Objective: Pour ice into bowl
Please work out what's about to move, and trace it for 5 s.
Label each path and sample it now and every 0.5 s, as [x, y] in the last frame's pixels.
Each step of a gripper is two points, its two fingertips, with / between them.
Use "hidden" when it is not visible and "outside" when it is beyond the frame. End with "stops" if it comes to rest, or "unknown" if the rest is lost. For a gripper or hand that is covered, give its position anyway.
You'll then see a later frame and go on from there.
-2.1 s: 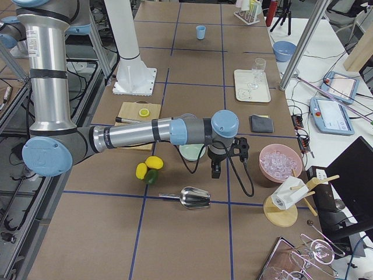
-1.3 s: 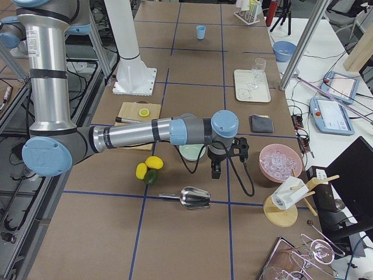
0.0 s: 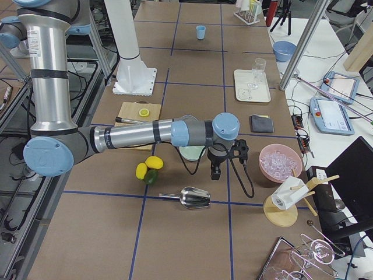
pale green bowl: [192, 150] [192, 150] [192, 150] [192, 150] [192, 150] [192, 150] [197, 130] [201, 107] [202, 89] [201, 79] [199, 68]
robot's left gripper: outside outside outside outside outside outside outside outside outside/[215, 2] [220, 4]/[214, 8] [217, 11]/[212, 14]
robot's right gripper: [213, 156]/[213, 176] [208, 150]/[210, 168] [202, 149]/[204, 165] [198, 149]/[199, 164] [193, 155]/[194, 169] [195, 158]/[195, 164] [197, 142]/[197, 143] [200, 117]/[200, 117] [200, 92]/[200, 92] [195, 77]/[195, 77] [194, 74]/[194, 75]

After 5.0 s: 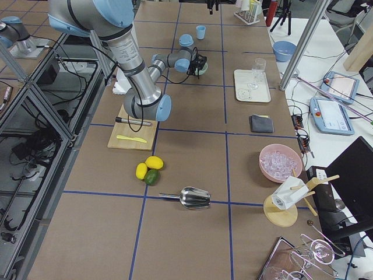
robot's left gripper: [217, 11]/[212, 15] [213, 15]/[209, 20] [203, 19]/[201, 25] [199, 21]/[197, 26] [196, 25]/[195, 30] [198, 28]/[198, 33] [199, 31]/[198, 36] [199, 33]/[198, 39] [202, 32]/[201, 39] [205, 31]/[205, 38] [207, 30]/[207, 36]
robot's right gripper: [194, 74]/[194, 75] [198, 70]/[195, 75] [203, 62]/[197, 72] stops

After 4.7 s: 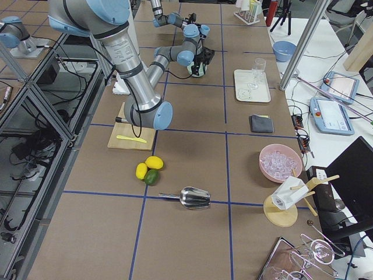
light blue cup: [203, 31] [205, 30] [206, 29] [206, 30] [205, 36] [203, 42] [203, 47] [202, 51] stops
robot's left gripper: [206, 31]/[206, 37] [208, 31]/[208, 36] [210, 30]/[209, 34] [211, 31]/[209, 35] [209, 37]/[205, 41] [210, 43]/[205, 49] [210, 47]/[205, 54] [209, 50]/[203, 57] [208, 54]/[203, 59] [208, 53]/[204, 56] [208, 51]/[204, 53]
robot's right gripper: [204, 64]/[198, 75] [204, 64]/[198, 75] [205, 64]/[199, 75] [204, 65]/[198, 76] [205, 67]/[199, 79] [207, 73]/[200, 83] [209, 78]/[202, 89] [209, 85]/[201, 96] [211, 85]/[203, 96] [214, 87]/[206, 98] [215, 87]/[207, 98]

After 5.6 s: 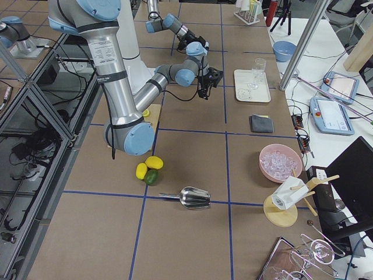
light blue cup: [203, 48] [203, 46] [203, 43] [204, 39] [203, 34] [202, 31] [201, 28] stops
robot's left gripper: [208, 50]/[204, 53] [209, 48]/[203, 54] [207, 43]/[202, 51] [208, 38]/[205, 46] [207, 34]/[206, 40] [204, 30]/[204, 36] stops

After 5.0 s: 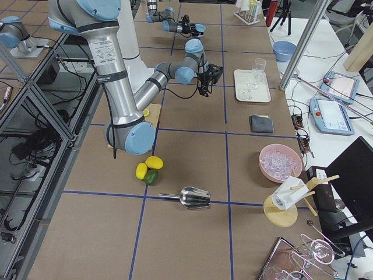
robot's left gripper: [202, 29]/[204, 33] [202, 29]/[203, 34] [200, 28]/[202, 35] [198, 26]/[198, 33] [194, 28]/[193, 35] [191, 27]/[187, 33] [187, 21]/[181, 25] [190, 11]/[182, 16] [197, 7]/[189, 13] outside/[205, 5] outside/[211, 3]
robot's right gripper: [214, 85]/[207, 96] [214, 84]/[207, 96] [214, 84]/[207, 96] [214, 84]/[207, 96] [214, 84]/[207, 96] [214, 83]/[207, 95] [214, 82]/[207, 94] [209, 76]/[203, 88] [202, 69]/[196, 81] [197, 62]/[192, 73] [199, 64]/[194, 74]

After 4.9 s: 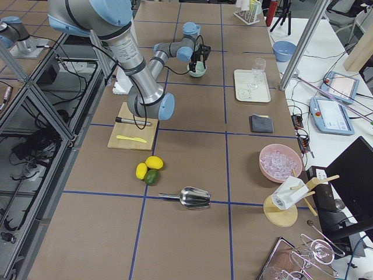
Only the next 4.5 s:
pale green bowl: [197, 69] [198, 68] [199, 66] [200, 64] [200, 85] [199, 108] [199, 129] [198, 137] [197, 144] [196, 145]
robot's right gripper: [199, 62]/[194, 72] [198, 69]/[194, 78] [195, 74]/[193, 78] [196, 71]/[196, 71] [194, 81]/[193, 81] [197, 112]/[197, 113] [194, 139]/[194, 139] [194, 149]/[193, 150] [194, 152]/[194, 153] [201, 143]/[199, 151]

